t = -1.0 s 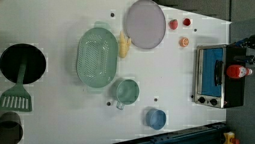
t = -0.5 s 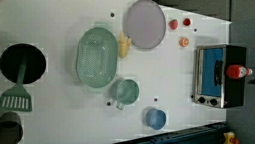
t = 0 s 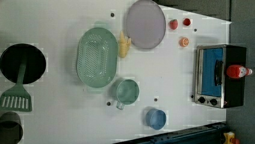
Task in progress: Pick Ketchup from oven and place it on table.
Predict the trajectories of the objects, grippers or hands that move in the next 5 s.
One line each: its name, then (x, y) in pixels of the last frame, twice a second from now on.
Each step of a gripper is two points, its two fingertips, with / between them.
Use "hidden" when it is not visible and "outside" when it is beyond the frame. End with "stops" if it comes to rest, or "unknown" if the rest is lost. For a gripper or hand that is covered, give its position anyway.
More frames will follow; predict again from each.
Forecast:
red ketchup bottle: (238, 72) (238, 72) (238, 72) (238, 72) (238, 71) (244, 70) hidden hidden hidden (184, 74) (178, 76)
black robot gripper: outside (250, 65)/(251, 85) (248, 62)/(246, 81) (243, 59)/(242, 77) (233, 64)/(234, 78) (240, 63)/(240, 77) outside outside outside (175, 68)/(185, 80) (169, 70)/(179, 81)

